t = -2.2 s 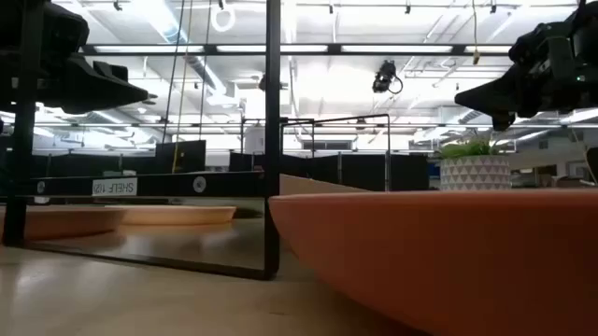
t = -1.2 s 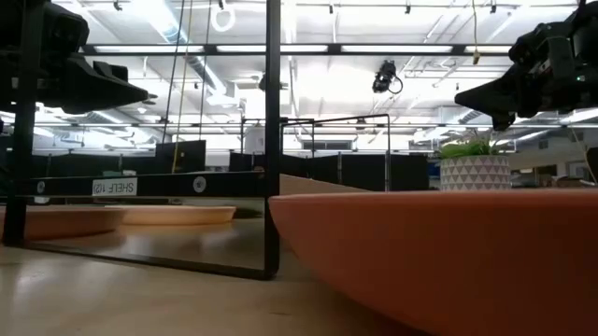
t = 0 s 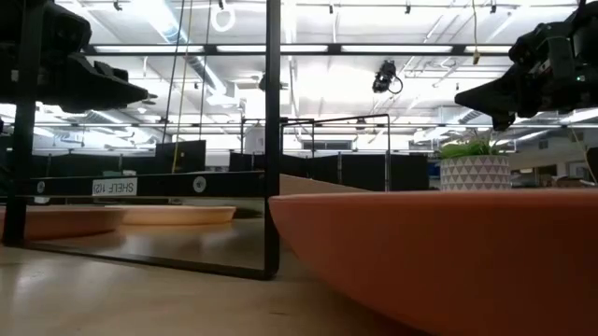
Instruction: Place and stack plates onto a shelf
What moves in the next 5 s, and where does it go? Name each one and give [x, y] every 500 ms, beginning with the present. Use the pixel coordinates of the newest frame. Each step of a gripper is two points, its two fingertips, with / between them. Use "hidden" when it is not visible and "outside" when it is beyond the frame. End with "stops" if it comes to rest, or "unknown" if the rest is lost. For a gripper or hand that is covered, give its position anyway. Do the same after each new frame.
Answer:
pink plate: hidden hidden hidden hidden hidden hidden hidden hidden hidden [489, 151] [413, 142]
robot's left gripper: [147, 93]/[146, 93] [149, 72]/[149, 71] [152, 66]/[151, 65] [159, 73]/[158, 73] [161, 75]/[160, 74] [163, 61]/[163, 60] stops
robot's right gripper: [456, 99]/[455, 100] [457, 53]/[457, 55] [454, 43]/[453, 43] [433, 46]/[433, 47] [423, 46]/[423, 47] [414, 81]/[414, 82] [437, 161]/[436, 163] [459, 202]/[462, 198] [479, 215]/[480, 214] [486, 168]/[486, 168] [418, 86]/[417, 87]

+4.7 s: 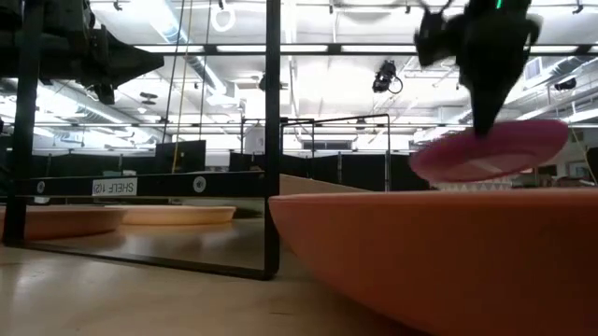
pink plate: [489, 151] [363, 136] [335, 157] [333, 181] stops
dark green plate: hidden hidden hidden hidden hidden hidden hidden [442, 111] [373, 118] [331, 155] [333, 171]
robot's right gripper: [481, 134]/[481, 134] [376, 98]/[375, 99] [343, 178]/[341, 177] [350, 128]/[346, 128] [471, 154]/[451, 162] [545, 225]/[512, 219] [544, 225]/[537, 223] [562, 114]/[561, 115] [391, 104]/[390, 104] [354, 155]/[353, 155] [355, 131]/[350, 131]

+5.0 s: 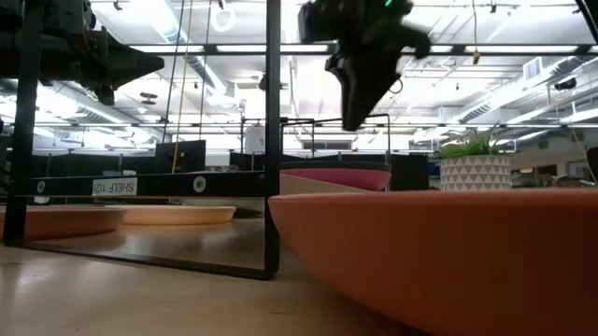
red-orange plate: [477, 259] [477, 259] [475, 259] [475, 259] [475, 259] [490, 237] [506, 216] [509, 185] [462, 114] [391, 59] [323, 120]
robot's right gripper: [355, 131]/[350, 131] [436, 171]/[420, 175] [463, 204]/[439, 210] outside/[533, 146] outside outside outside outside outside [445, 30]/[443, 31] [348, 110]/[348, 110]

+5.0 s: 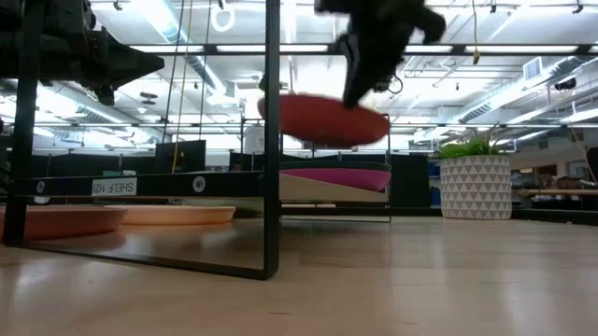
red-orange plate: [323, 120] [333, 162] stops
blue-gray plate: hidden hidden hidden hidden hidden hidden [587, 216] [544, 155] [458, 123] [363, 139] [327, 149]
robot's right gripper: [348, 110]/[348, 110] [347, 129]/[344, 129] [485, 83]/[473, 88] outside outside outside outside outside [460, 80]/[459, 80] [342, 125]/[342, 124] [353, 127]/[350, 126]

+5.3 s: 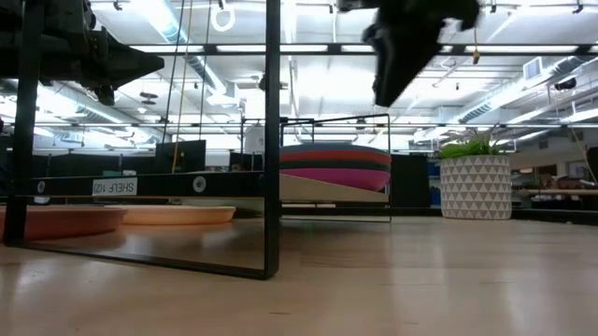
peach plate: [171, 215] [171, 215] [171, 215] [171, 215] [171, 215] [171, 215] [171, 215] [167, 211] [155, 177] [184, 110] [216, 109]
robot's left gripper: [164, 63]/[164, 63] [164, 63]/[164, 63] [163, 60]/[163, 59] [167, 63]/[167, 62] [179, 112]/[180, 110] [137, 186]/[135, 187] [143, 207]/[137, 211] [132, 219]/[127, 222] [138, 160]/[137, 160] [241, 33]/[242, 31] [248, 47]/[249, 44]
robot's right gripper: [386, 108]/[381, 107] [425, 169]/[416, 165] [395, 160]/[390, 155] [409, 172]/[404, 168] [403, 180]/[399, 175] [406, 176]/[402, 171] [407, 176]/[403, 172] [410, 180]/[405, 175] [409, 179]/[405, 175] [406, 173]/[401, 168] [405, 171]/[401, 167]

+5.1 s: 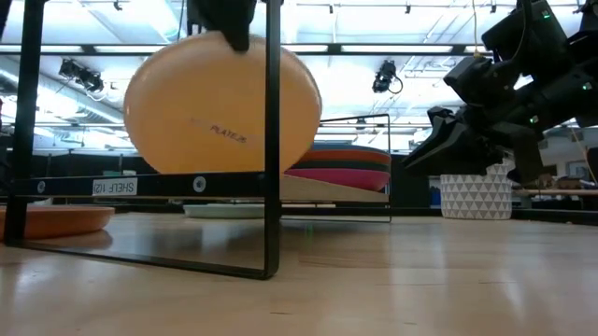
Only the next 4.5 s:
peach plate: [222, 109] [220, 141] [218, 166] [216, 163] stops
pale green plate: [233, 211] [233, 211] [233, 211] [233, 211] [233, 211] [233, 211] [233, 211] [233, 211] hidden [169, 73]
robot's left gripper: [241, 56]/[242, 50] [203, 100]/[202, 94] [199, 181]/[197, 181] [212, 175]/[213, 172] [194, 165]/[193, 165] [200, 186]/[198, 190] [210, 188]/[207, 193] [203, 210]/[200, 214] [176, 197]/[176, 197] [173, 73]/[174, 71]
robot's right gripper: [406, 171]/[401, 167] [407, 168]/[401, 165] [417, 177]/[410, 175] [422, 183]/[415, 181] [420, 179]/[413, 176] [420, 178]/[413, 176] [421, 180]/[413, 177] stops

